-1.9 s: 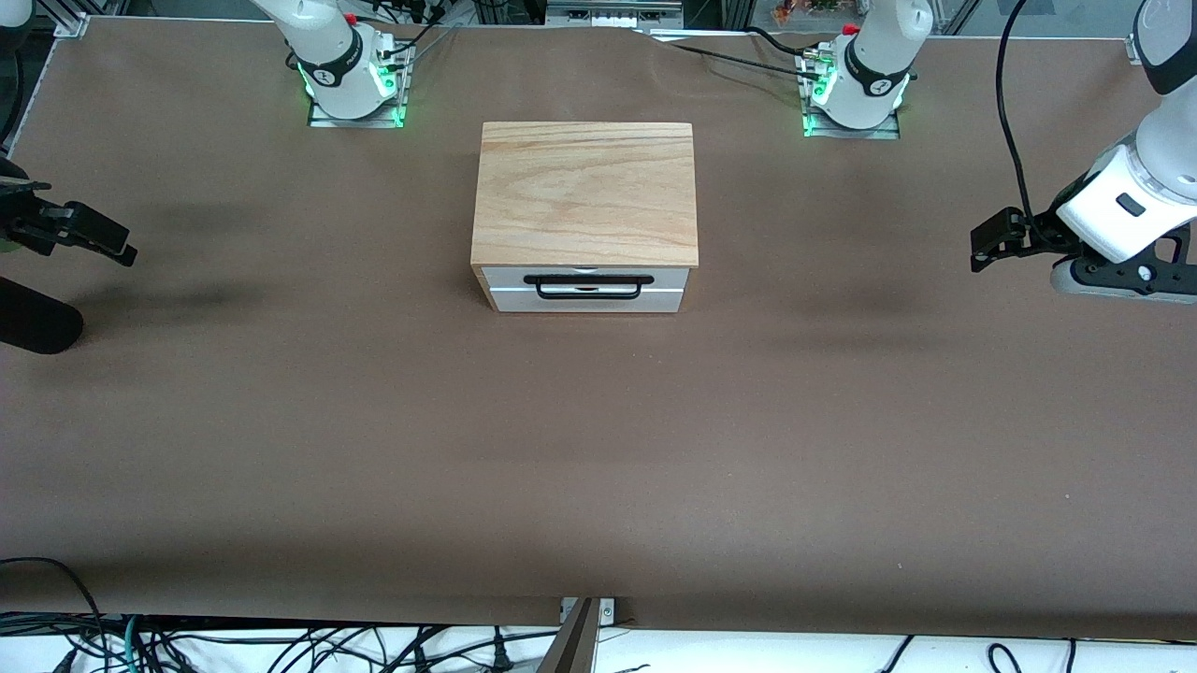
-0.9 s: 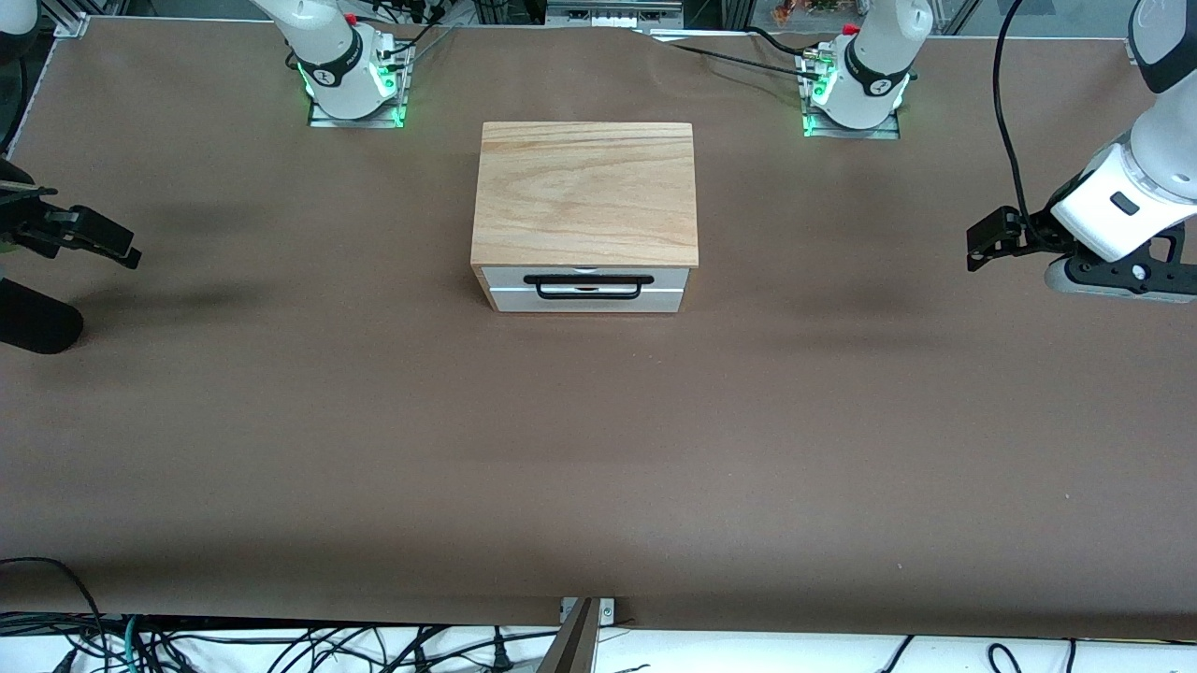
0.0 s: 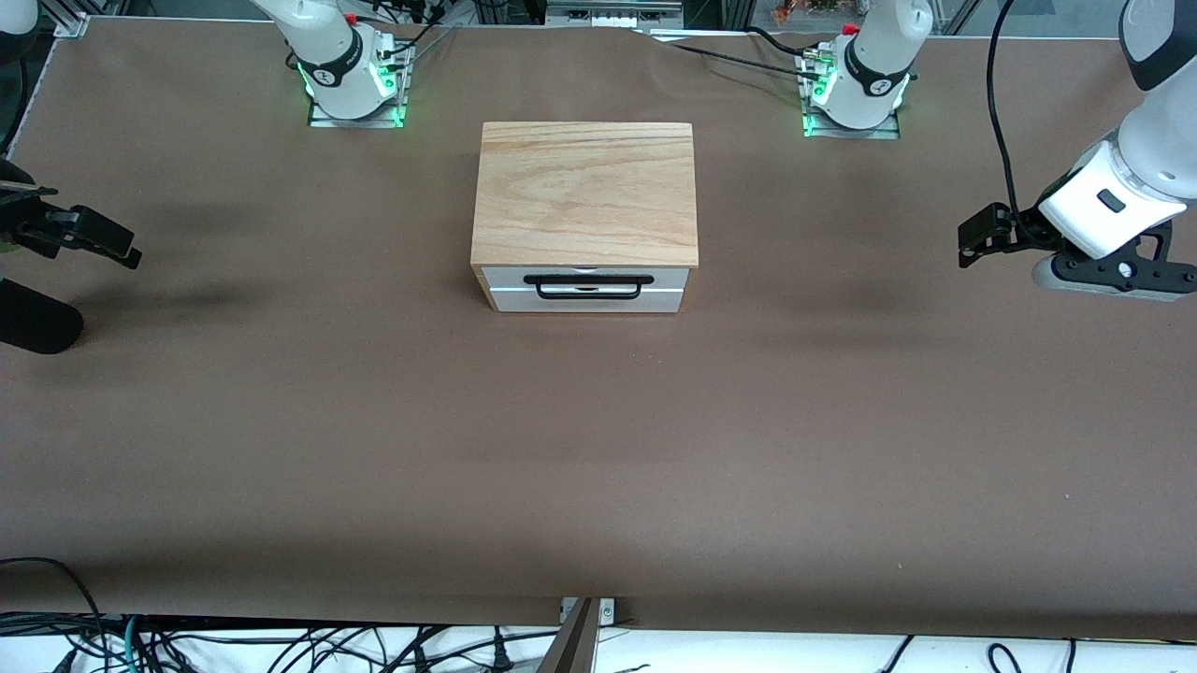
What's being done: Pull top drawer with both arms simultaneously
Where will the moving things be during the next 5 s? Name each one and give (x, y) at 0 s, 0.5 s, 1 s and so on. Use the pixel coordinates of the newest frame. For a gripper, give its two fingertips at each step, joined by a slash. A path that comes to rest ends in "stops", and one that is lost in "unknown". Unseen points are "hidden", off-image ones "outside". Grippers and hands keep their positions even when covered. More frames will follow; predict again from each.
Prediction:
robot's left gripper: (963, 260)/(1038, 268) (957, 258)/(1032, 268) (955, 258)/(1030, 267) (943, 255)/(1018, 267) (942, 253)/(1017, 264) (936, 249)/(1011, 261) (889, 248)/(957, 264) (786, 278)/(836, 295) (704, 320)/(728, 338) (654, 318)/(665, 340) (624, 299)/(628, 314)
robot's right gripper: (60, 252)/(133, 262) (60, 252)/(133, 262) (60, 252)/(133, 262) (88, 264)/(159, 272) (146, 275)/(206, 280) (223, 293)/(266, 296) (282, 300)/(309, 304) (312, 311)/(318, 314) (368, 327)/(355, 320) (452, 328)/(438, 313) (507, 329)/(499, 307)

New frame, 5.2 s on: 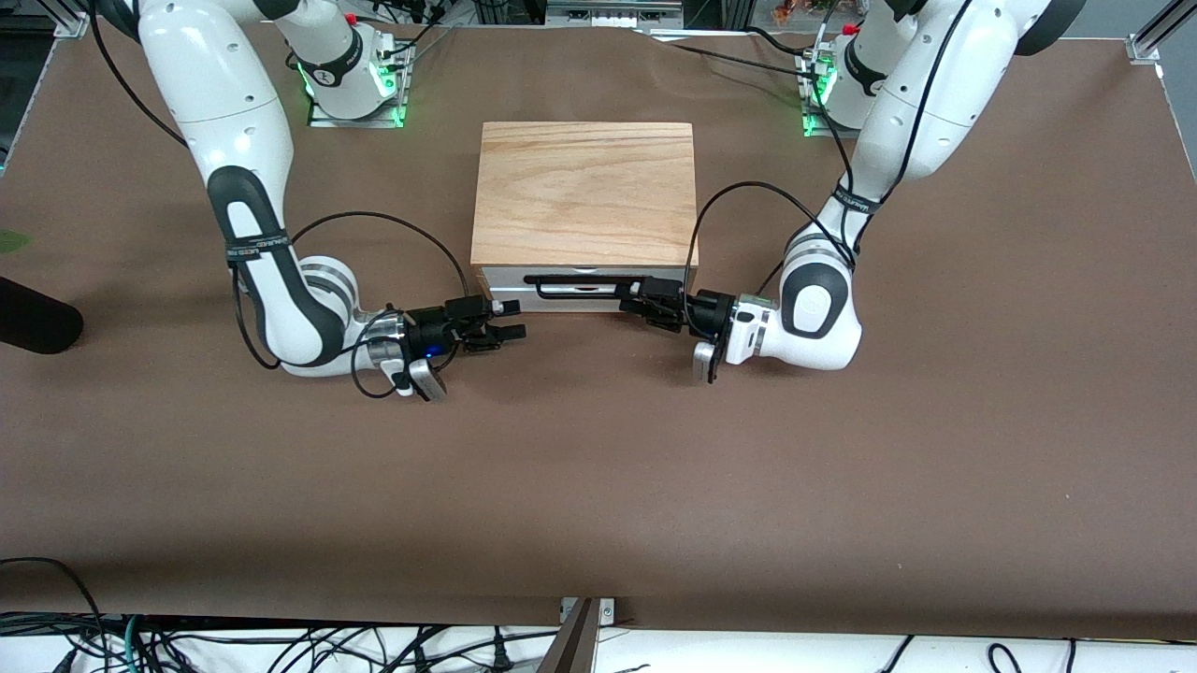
white-fronted wooden drawer with black handle: (585, 213) (585, 213) (585, 213) (585, 213) (585, 213) (585, 213) (585, 213) (585, 213) (585, 222) (584, 250) (584, 274)
robot's left gripper: (617, 288)/(620, 303) (616, 290)/(617, 295) (616, 290)/(617, 295) (616, 290)/(617, 295) (616, 290)/(617, 295) (616, 290)/(617, 295) (616, 290)/(617, 295) (616, 290)/(617, 295) (617, 302)/(618, 307) (617, 326)/(618, 330) (615, 357)/(616, 361)
robot's right gripper: (527, 328)/(521, 306) (546, 319)/(542, 294) (550, 310)/(546, 289) (551, 304)/(548, 284) (555, 290)/(553, 277) (556, 287)/(555, 280) (554, 291)/(552, 283) (554, 290)/(553, 286) (554, 303)/(553, 298) (553, 327)/(552, 323) (550, 357)/(549, 354)

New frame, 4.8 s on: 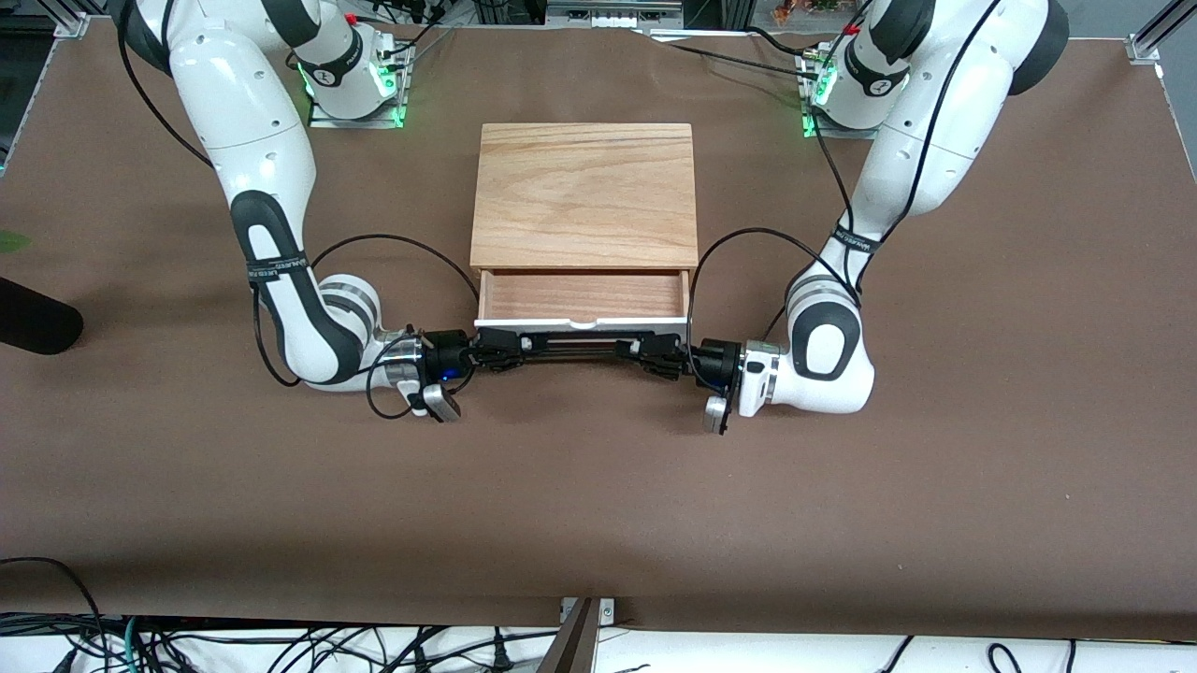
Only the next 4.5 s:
white-fronted wooden drawer with black handle: (584, 267) (584, 286) (584, 299) stops
robot's left gripper: (615, 347)/(617, 351) (616, 365)/(618, 369) (618, 377)/(619, 381) (616, 377)/(619, 383) (629, 369)/(635, 386) (653, 377)/(663, 397) (708, 385)/(736, 414) (793, 363)/(843, 400) (908, 303)/(977, 337) (980, 287)/(1055, 311)
robot's right gripper: (551, 347)/(550, 344) (551, 367)/(550, 363) (552, 380)/(551, 377) (513, 430)/(512, 427) (487, 447)/(482, 435) (461, 448)/(461, 440) (424, 428)/(437, 432) (362, 406)/(397, 418) (223, 375)/(287, 379) (24, 295)/(103, 309)

